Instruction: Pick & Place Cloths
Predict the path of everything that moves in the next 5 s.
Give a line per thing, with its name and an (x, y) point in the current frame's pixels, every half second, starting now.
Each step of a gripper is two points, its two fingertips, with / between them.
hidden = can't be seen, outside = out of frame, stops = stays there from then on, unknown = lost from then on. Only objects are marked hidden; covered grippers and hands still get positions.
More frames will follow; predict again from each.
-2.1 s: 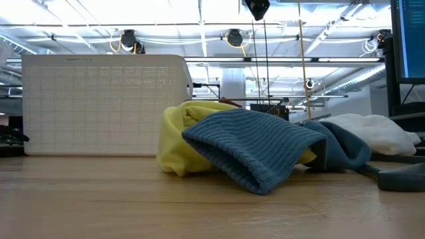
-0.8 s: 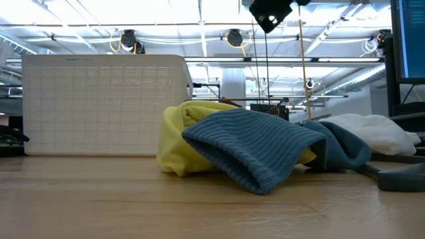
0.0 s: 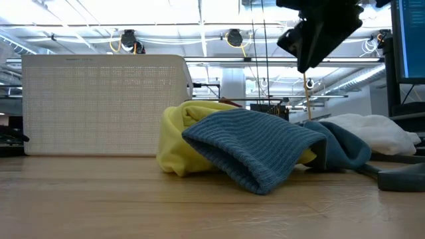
blue sock: (276, 147) (276, 147) (276, 147) (275, 148) (273, 149) (272, 144) (268, 61) (238, 17) (208, 10) (208, 15) (205, 20)
right gripper: (300, 72)/(304, 72) (299, 83)/(320, 71) (300, 109)/(321, 99) (311, 134)/(325, 130) (319, 141)/(326, 142) (307, 117)/(312, 118) (298, 34)/(302, 36) outside outside outside outside

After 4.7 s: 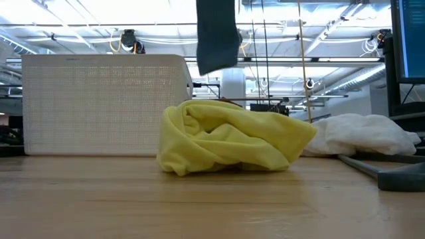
blue sock: (217, 17) (194, 23) (227, 27) (214, 28) (209, 28) (110, 40) (52, 20) (27, 3) hidden hidden hidden

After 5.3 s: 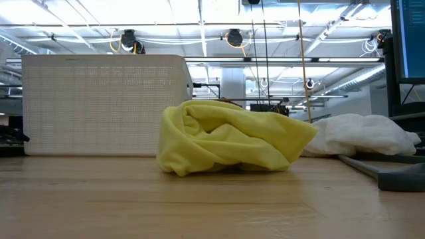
right gripper: (252, 3)/(256, 4) (252, 3)/(256, 4) (252, 3)/(256, 4) (254, 7)/(258, 7) (270, 29)/(261, 22) (296, 56)/(268, 45) (309, 66)/(290, 69) (308, 79)/(294, 82) (306, 92)/(299, 94) (307, 105)/(304, 108) (318, 125)/(316, 128)

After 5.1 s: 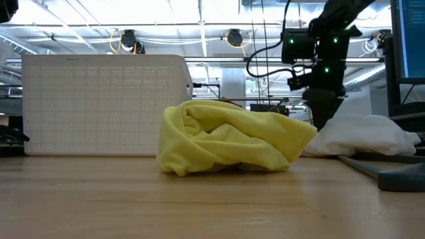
white cloth: (356, 136) (356, 137) (357, 138) (356, 136) (350, 128) (335, 109) (309, 71) (282, 28) (245, 11) (222, 6) (214, 6)
right gripper: (320, 129)/(318, 132) (323, 135)/(321, 137) (327, 141)/(323, 142) (330, 140)/(326, 141) (332, 115)/(329, 116) (328, 83)/(325, 83) (312, 36)/(308, 36) (297, 1)/(294, 2) outside outside outside

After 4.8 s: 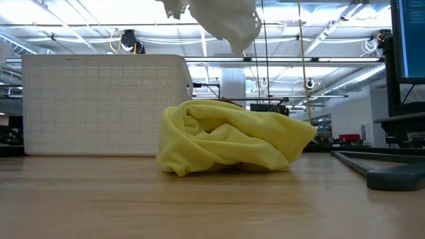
white cloth: (212, 5) (216, 6) (229, 11) (225, 10) (210, 7) (174, 4) (139, 14) (127, 23) (124, 58) (135, 86) hidden
left gripper: outside outside outside outside outside outside outside outside (146, 32)/(149, 30) (148, 69)/(152, 68) (138, 97)/(144, 95)

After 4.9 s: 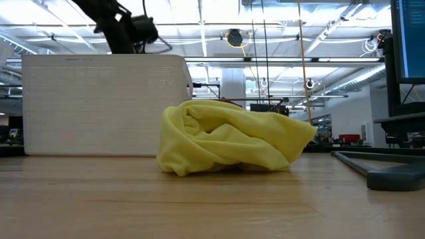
yellow cloth: (231, 139) (231, 139) (231, 139) (231, 139) (231, 139) (231, 139) (232, 143) (224, 147) (219, 144) (232, 136) (207, 45)
right gripper: outside outside outside outside (239, 38)/(235, 42) (242, 75)/(242, 83) (233, 114)/(241, 125) (229, 146)/(236, 154) (228, 142)/(232, 144) (238, 119)/(242, 121) outside
left gripper: (139, 94)/(143, 93) (131, 108)/(145, 104) (135, 90)/(157, 79) (143, 39)/(156, 23) (127, 4)/(141, 0) outside outside outside outside outside outside

